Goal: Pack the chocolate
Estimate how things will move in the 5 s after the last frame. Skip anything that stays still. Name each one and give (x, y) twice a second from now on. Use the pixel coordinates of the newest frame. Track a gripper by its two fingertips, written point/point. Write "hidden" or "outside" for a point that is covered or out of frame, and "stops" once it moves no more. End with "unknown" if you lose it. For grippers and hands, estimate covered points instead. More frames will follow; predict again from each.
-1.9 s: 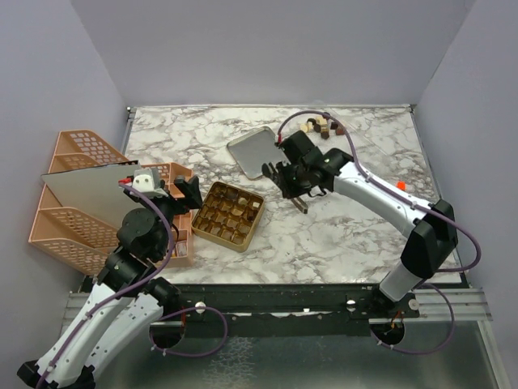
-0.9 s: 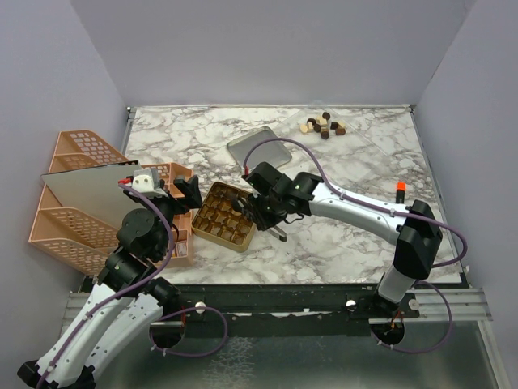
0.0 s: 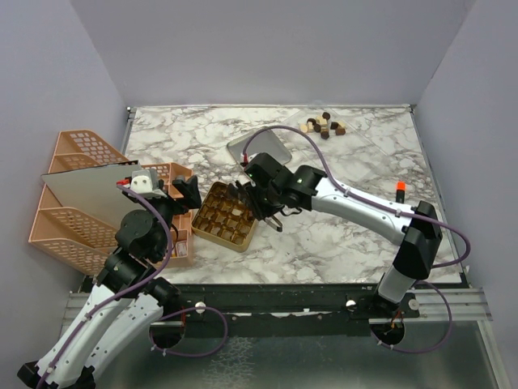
metal tongs with black tips: (257, 207) (285, 172) (305, 148) (312, 139) (310, 140) (308, 144) (309, 140) (308, 139) (310, 139) (306, 143) (283, 165)
robot's right gripper: (255, 214)/(262, 210) (275, 175)/(283, 172) (313, 154)/(321, 152) (307, 142)/(316, 141) (306, 150)/(314, 149) (306, 152)/(313, 151) (307, 148)/(315, 148) (305, 145)/(313, 144) (308, 149)/(313, 148) (310, 145)/(315, 145) (296, 162)/(300, 161)

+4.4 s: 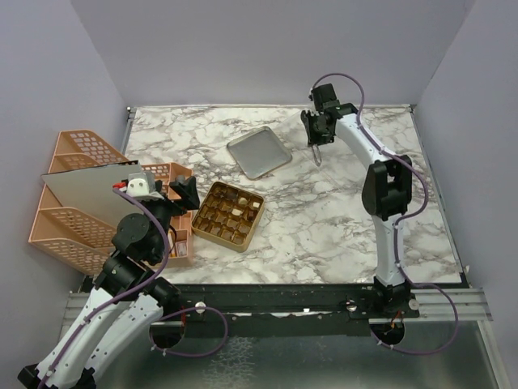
metal tongs with black tips: (311, 139) (288, 161) (265, 184) (251, 205) (245, 216) (244, 218) (245, 214) (258, 195) (296, 161) (325, 144) (330, 143)
robot's right gripper: (311, 145)/(315, 145) (302, 156)/(306, 156) (266, 193)/(269, 192) (250, 214)/(253, 211) (246, 223)/(249, 221) (245, 227)/(251, 223) (245, 227)/(251, 223) (249, 209)/(256, 205) (297, 168)/(304, 166) (324, 150)/(332, 150) (325, 152)/(334, 151)

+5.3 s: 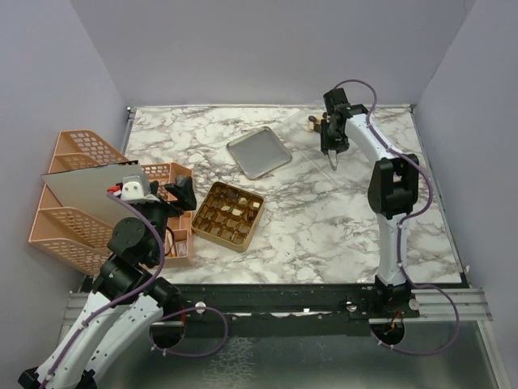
metal tongs with black tips: (329, 144) (328, 146) (328, 149) (327, 149) (313, 156) (278, 185) (252, 204) (238, 211) (233, 215) stops
robot's right gripper: (326, 153)/(336, 153) (326, 155)/(334, 155) (328, 157)/(333, 157) (329, 158)/(334, 157) (311, 162)/(316, 162) (277, 193)/(281, 192) (252, 211)/(256, 209) (239, 220)/(243, 218) (235, 222)/(239, 220) stops

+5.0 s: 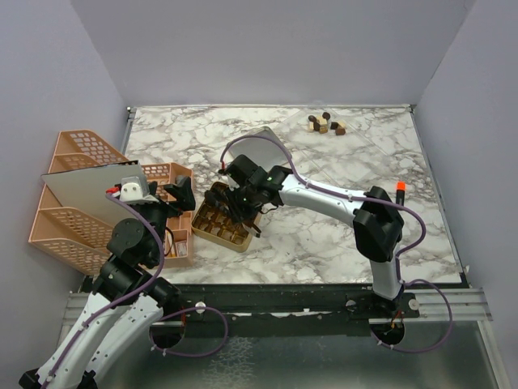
metal tongs with black tips: (233, 213) (236, 208) (257, 180) (301, 151) (318, 143) (317, 142) (317, 142) (316, 142) (316, 143) (316, 141) (316, 146)
robot's right gripper: (233, 222)/(240, 218) (236, 218)/(242, 214) (257, 189)/(264, 185) (304, 157)/(312, 156) (317, 149)/(325, 149) (315, 148)/(323, 148) (314, 150)/(322, 149) (314, 151)/(323, 150) (314, 151)/(322, 150) (313, 149)/(321, 148) (314, 154)/(322, 153)

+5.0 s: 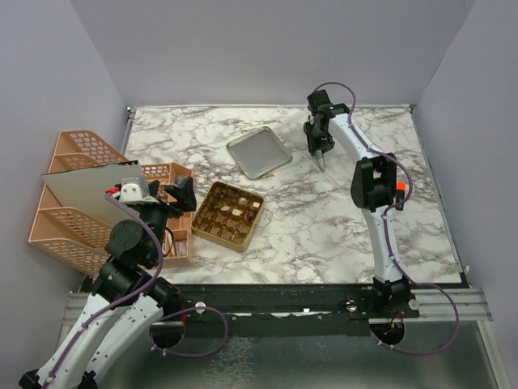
metal tongs with black tips: (316, 146) (316, 142) (316, 143) (316, 143) (315, 143) (315, 143) (311, 150) (307, 157) (292, 178) (263, 220) (267, 234)
rectangular cream chocolate: hidden (308, 126) hidden hidden hidden hidden hidden hidden hidden (235, 195) (240, 210)
robot's right gripper: (314, 154)/(322, 153) (316, 149)/(319, 148) (314, 150)/(321, 149) (314, 151)/(321, 149) (314, 153)/(321, 152) (314, 151)/(319, 150) (317, 157)/(321, 157) (317, 160)/(320, 160) (288, 186)/(292, 185) (263, 229)/(267, 227) (269, 248)/(272, 245)

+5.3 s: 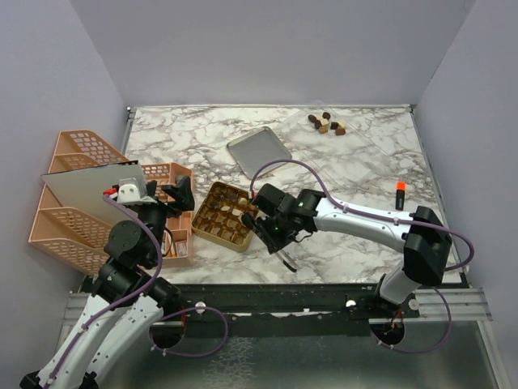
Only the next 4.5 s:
metal tongs with black tips: (270, 243) (270, 243) (278, 222) (287, 200) (307, 171) (323, 144) (337, 146) (345, 151) (345, 156) (345, 156)
robot's right gripper: (271, 251)/(275, 248) (270, 252)/(276, 248) (268, 237)/(275, 233) (289, 205)/(296, 202) (310, 178)/(317, 175) (323, 152)/(330, 150) (339, 156)/(348, 155) (342, 156)/(353, 154) (339, 159)/(352, 159) (339, 164)/(353, 163)

